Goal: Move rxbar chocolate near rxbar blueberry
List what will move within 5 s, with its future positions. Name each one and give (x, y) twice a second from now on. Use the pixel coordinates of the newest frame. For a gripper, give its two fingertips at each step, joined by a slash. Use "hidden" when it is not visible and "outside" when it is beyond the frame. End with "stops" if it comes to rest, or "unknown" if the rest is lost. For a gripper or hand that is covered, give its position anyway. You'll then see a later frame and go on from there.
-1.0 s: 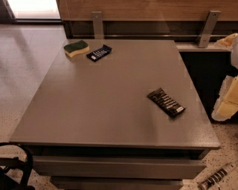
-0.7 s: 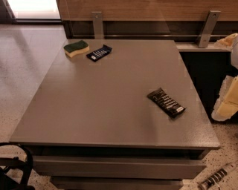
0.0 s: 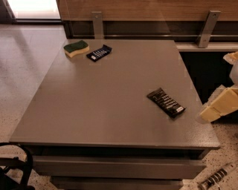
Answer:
robot gripper: (199, 119)/(225, 57) (181, 117)/(217, 73) (167, 112)/(207, 78) (159, 108)/(199, 79) (157, 109)/(195, 79) (151, 114)/(185, 82) (147, 118)/(177, 86) (147, 112)/(171, 88) (147, 106)/(165, 89) (150, 101)/(159, 92) (152, 99)/(161, 90)

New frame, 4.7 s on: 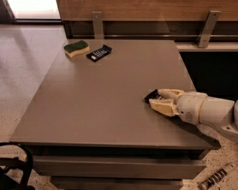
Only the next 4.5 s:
black rxbar chocolate bar: (163, 103) (166, 100) (170, 83) (169, 60) (160, 37) (148, 29) (140, 31) (130, 36) (124, 42) (121, 44)
robot gripper: (150, 101)/(159, 92) (154, 98)/(162, 89) (157, 82)/(165, 73) (156, 59)/(165, 50) (147, 36)/(156, 27) (136, 28)/(144, 19) (129, 30)/(136, 22) (120, 36)/(127, 28) (115, 41)/(122, 34) (113, 43)/(119, 36)

